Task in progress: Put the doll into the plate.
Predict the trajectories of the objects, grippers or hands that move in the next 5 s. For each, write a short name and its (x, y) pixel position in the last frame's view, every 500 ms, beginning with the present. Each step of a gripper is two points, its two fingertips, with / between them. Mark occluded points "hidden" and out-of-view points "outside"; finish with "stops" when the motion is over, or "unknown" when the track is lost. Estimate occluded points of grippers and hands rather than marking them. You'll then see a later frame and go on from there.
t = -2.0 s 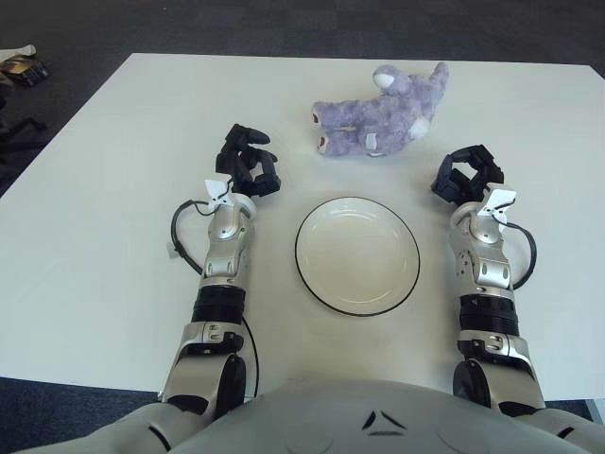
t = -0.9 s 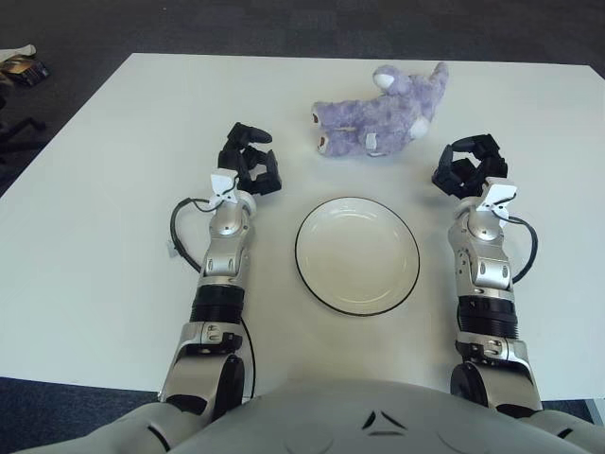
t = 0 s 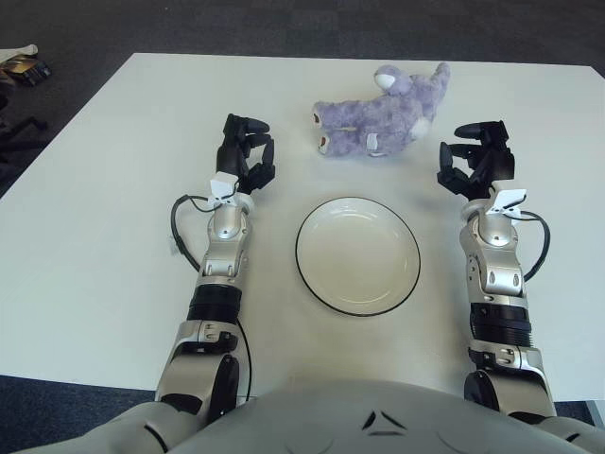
left gripper: (272, 140)/(269, 128) (282, 150)/(268, 116) (295, 159)/(278, 112) (304, 165)/(287, 104) (312, 167)/(293, 93) (318, 169)/(300, 91) (326, 169)/(312, 92) (340, 163)/(330, 86) (353, 155)/(349, 77) (356, 155)/(360, 78) (354, 151)/(367, 81)
right gripper: (442, 142)/(455, 132) (433, 150)/(458, 114) (432, 159)/(456, 110) (433, 161)/(458, 105) (436, 160)/(460, 100) (437, 159)/(459, 96) (441, 155)/(459, 88) (442, 155)/(456, 86) stops

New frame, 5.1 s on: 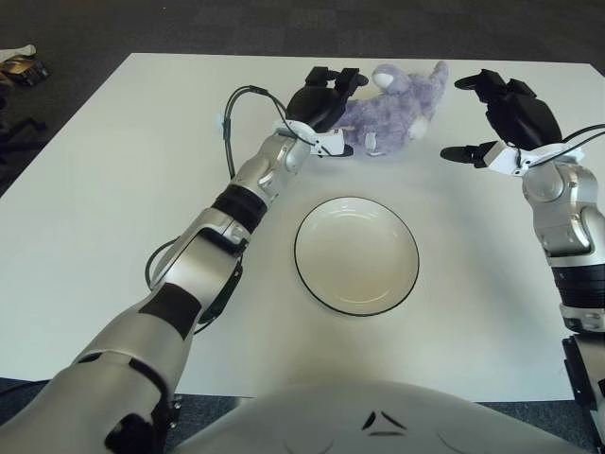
left gripper: (354, 150)/(368, 81) (352, 149)/(366, 89) (349, 149)/(363, 90) (350, 147)/(365, 91) (352, 154)/(367, 98) (354, 160)/(365, 104) (355, 164)/(364, 109) (358, 162)/(365, 111) (361, 160)/(363, 113) (360, 159)/(361, 115) (358, 159)/(359, 117)

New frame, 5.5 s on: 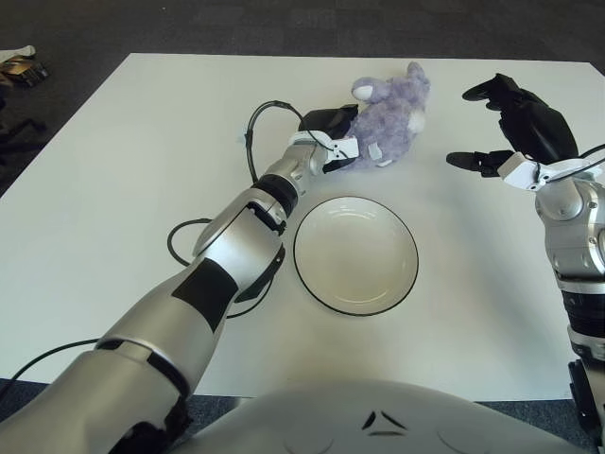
purple plush doll: (378, 123) (377, 124) (378, 127) (379, 130) (379, 132) (377, 136) (375, 139) stops
left gripper: (356, 158)/(356, 118) (353, 157)/(356, 115) (350, 157)/(359, 114) (350, 156)/(362, 115) (349, 156)/(362, 116) (344, 159)/(360, 120) stops
right gripper: (446, 159)/(462, 96) (445, 159)/(454, 93) (444, 161)/(445, 94) (440, 166)/(434, 98) (435, 171)/(422, 103) (430, 174)/(415, 105) (432, 171)/(414, 103) (430, 166)/(408, 101) (429, 164)/(403, 99) (424, 162)/(398, 98) (422, 159)/(394, 96)

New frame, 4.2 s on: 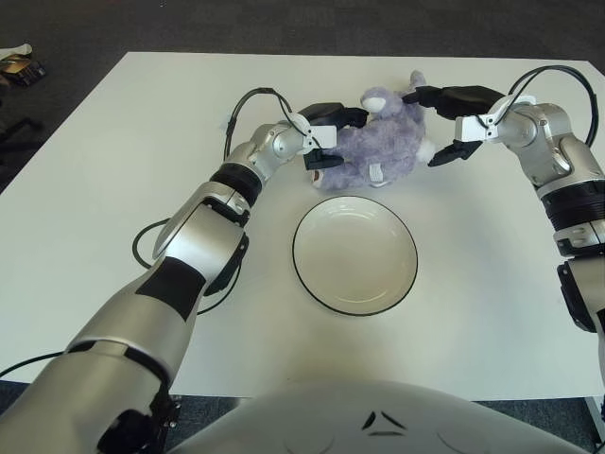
right gripper: (428, 164)/(402, 99) (421, 161)/(396, 97) (423, 157)/(393, 96) (424, 153)/(390, 94) (422, 151)/(387, 96) (418, 157)/(387, 98) (414, 162)/(387, 99) (411, 166)/(387, 100) (410, 167)/(385, 100) (410, 166)/(384, 99) (413, 162)/(386, 99)

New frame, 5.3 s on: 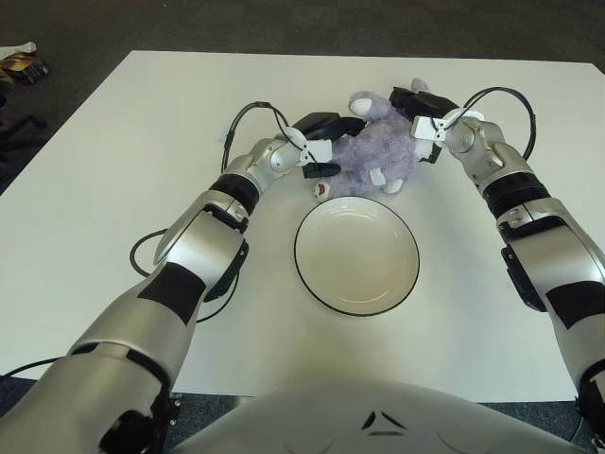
purple plush doll: (373, 150) (371, 143) (368, 136) (365, 129) (362, 122) (360, 119) (358, 131) (355, 142) (353, 154) (352, 162) (351, 167)
left gripper: (341, 169)/(360, 132) (338, 159)/(355, 123) (334, 148)/(349, 113) (330, 138)/(344, 104) (323, 125)/(337, 92) (316, 117)/(331, 84) (310, 127)/(328, 94) (302, 135)/(324, 103) (297, 144)/(320, 113) (297, 151)/(315, 119) (296, 154)/(314, 122)
right gripper: (414, 161)/(390, 99) (412, 156)/(395, 99) (409, 152)/(399, 99) (407, 147)/(403, 97) (406, 140)/(406, 91) (404, 137)/(408, 88) (403, 148)/(407, 99) (403, 157)/(405, 107) (402, 168)/(402, 119) (404, 176)/(402, 128) (403, 180)/(400, 134)

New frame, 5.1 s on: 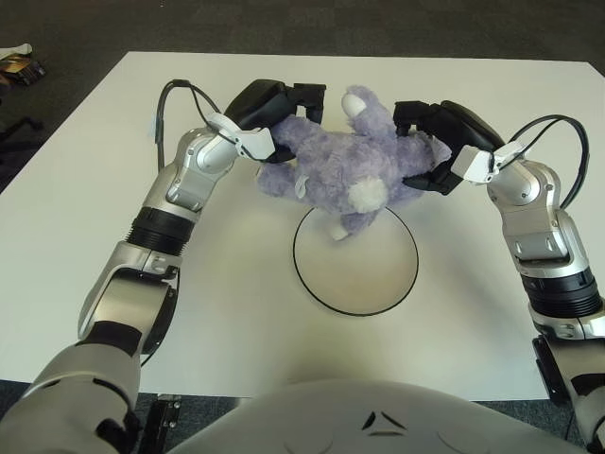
purple plush doll: (351, 168) (347, 173) (345, 179) (345, 183) (347, 188) (350, 191) (353, 196) (354, 199) stops
left gripper: (296, 155)/(314, 123) (292, 159)/(312, 129) (287, 164)/(310, 135) (285, 167)/(310, 139) (287, 169)/(312, 141) (291, 171)/(315, 142) (296, 171)/(318, 142) (298, 173)/(321, 141) (299, 175)/(323, 140) (297, 176)/(327, 128) (293, 176)/(332, 111)
right gripper: (403, 181)/(400, 135) (401, 184)/(397, 140) (403, 191)/(396, 146) (406, 196)/(397, 151) (408, 197)/(399, 153) (410, 198)/(401, 155) (411, 199)/(399, 149) (412, 200)/(394, 143) (414, 203)/(390, 139) (417, 204)/(389, 139) (420, 204)/(390, 139)

